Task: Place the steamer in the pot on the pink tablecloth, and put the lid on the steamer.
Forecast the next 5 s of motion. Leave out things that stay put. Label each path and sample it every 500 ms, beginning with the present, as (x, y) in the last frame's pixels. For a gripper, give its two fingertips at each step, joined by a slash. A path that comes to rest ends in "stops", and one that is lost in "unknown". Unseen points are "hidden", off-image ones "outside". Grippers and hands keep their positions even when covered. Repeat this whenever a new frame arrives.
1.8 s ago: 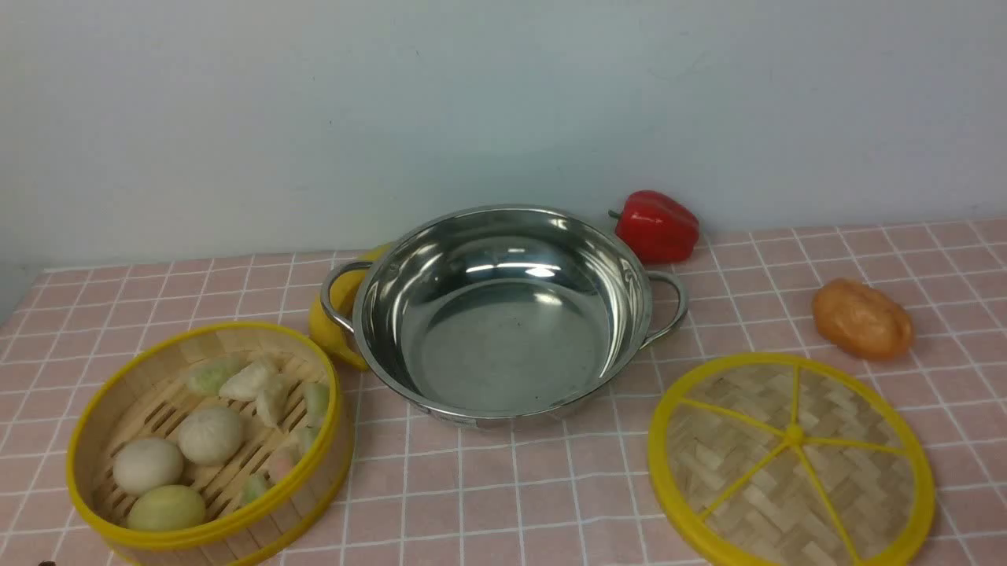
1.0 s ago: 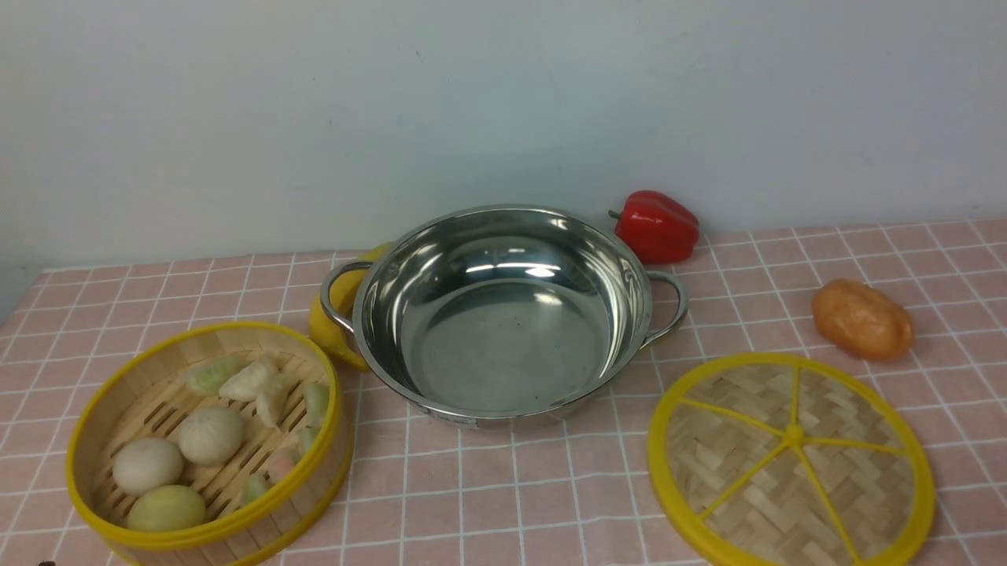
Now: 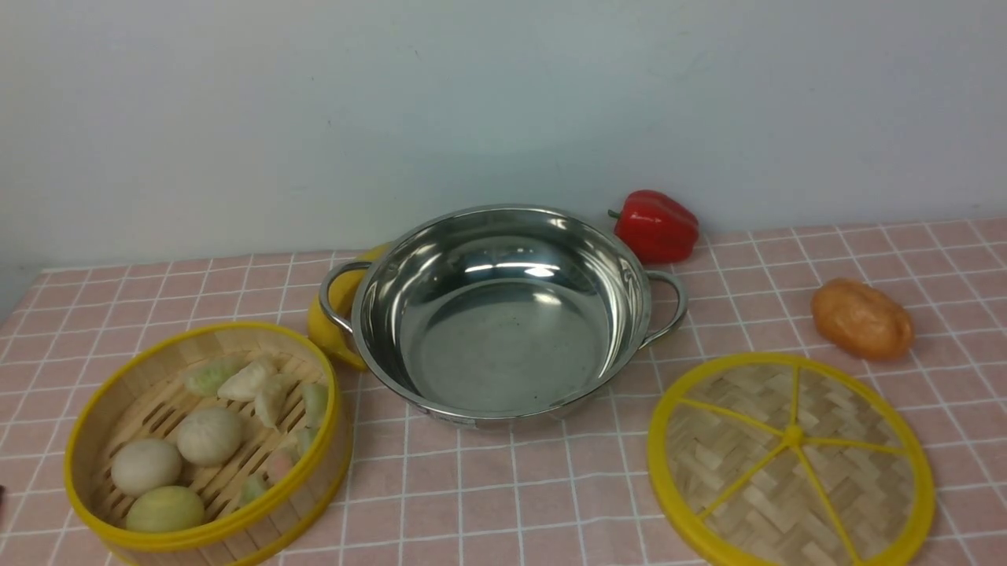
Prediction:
bamboo steamer with dumplings: (209, 447) (209, 447) (209, 447) (209, 447) (209, 446) (205, 445) (189, 445) (177, 410) (253, 269) (345, 283) (438, 298)
robot's left gripper: outside outside (155, 421)/(189, 409) (26, 420)/(67, 411) (24, 460)/(60, 449) (44, 463)/(81, 453) (65, 459)/(73, 456) outside (145, 226)/(160, 224) (360, 231)/(371, 231) (394, 276)/(404, 276)
robot's right gripper: outside outside (1002, 329)/outside (911, 404)/(950, 395) (911, 405)/(949, 395) (901, 408)/(939, 399) (897, 408)/(935, 399) (889, 411)/(927, 404) (884, 413)/(922, 406) (890, 432)/(927, 425) (886, 434)/(923, 428)

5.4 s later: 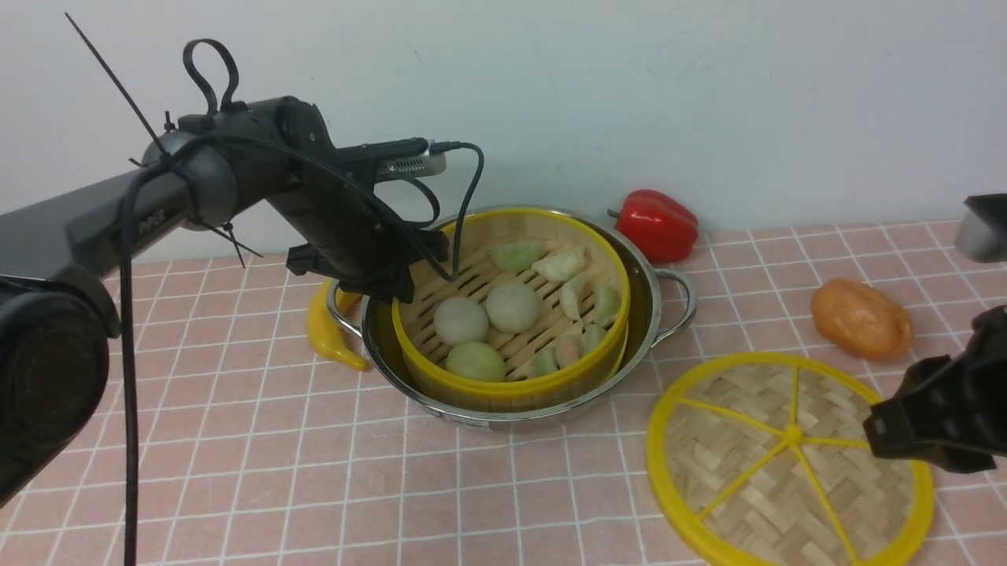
yellow-rimmed woven lid: (791, 464) (791, 464) (791, 464) (791, 464) (791, 464) (797, 458) (837, 415) (684, 333) (530, 250) (520, 282) (512, 297)
robot's left gripper: (403, 295)/(412, 295) (385, 259)/(414, 258) outside outside (30, 278)/(30, 278) (92, 448)/(92, 448) (93, 451)/(93, 451) (82, 451)/(85, 452) stops
robot's right gripper: (883, 434)/(921, 428) (877, 435)/(914, 430) (864, 400)/(901, 396) (813, 414)/(845, 406) (794, 427)/(823, 417) (785, 443)/(810, 434) (828, 376)/(848, 369) (622, 192)/(640, 185) (531, 220)/(547, 213) (519, 263)/(534, 257) (504, 269)/(519, 261)

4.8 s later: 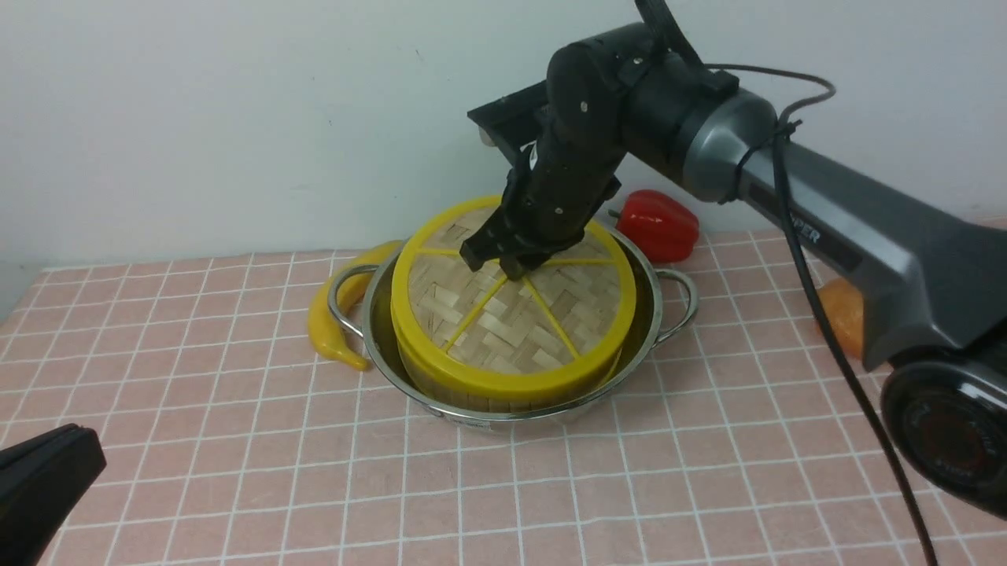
robot's left gripper: (81, 450)/(85, 452) (88, 463)/(92, 465) (89, 466)/(94, 468) (91, 468)/(95, 470) (51, 430)/(58, 433) (6, 390)/(16, 393) (25, 409)/(45, 416) (23, 409)/(48, 417) (21, 408)/(50, 418) (18, 407)/(53, 419) (4, 410)/(44, 424)
robot's right gripper: (509, 268)/(523, 261) (503, 265)/(517, 257) (500, 269)/(514, 261) (494, 271)/(511, 262) (528, 45)/(572, 22) outside (929, 362)/(929, 362) (927, 346)/(930, 343) outside outside outside

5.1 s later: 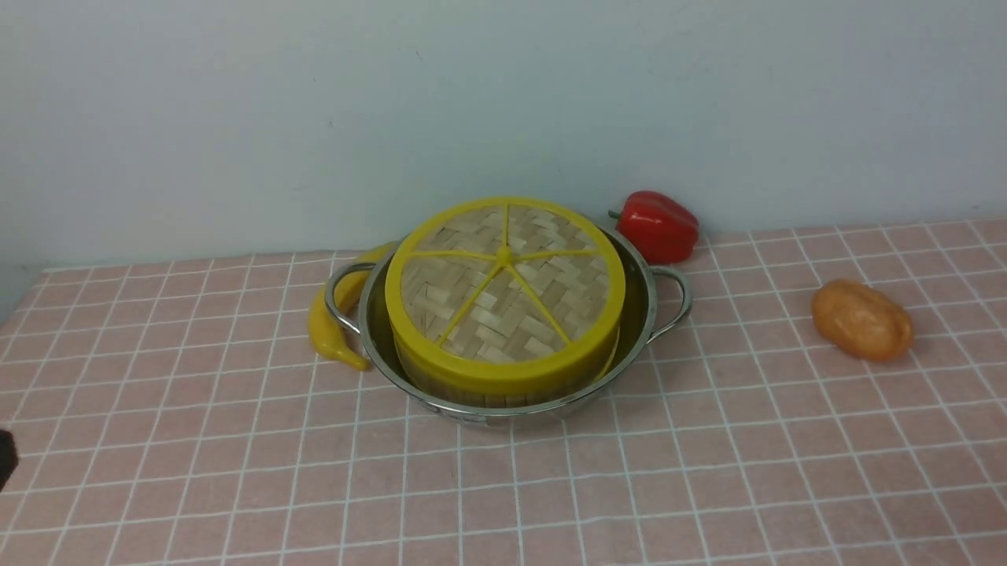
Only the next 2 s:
robot's left gripper: outside/(7, 448) outside stops

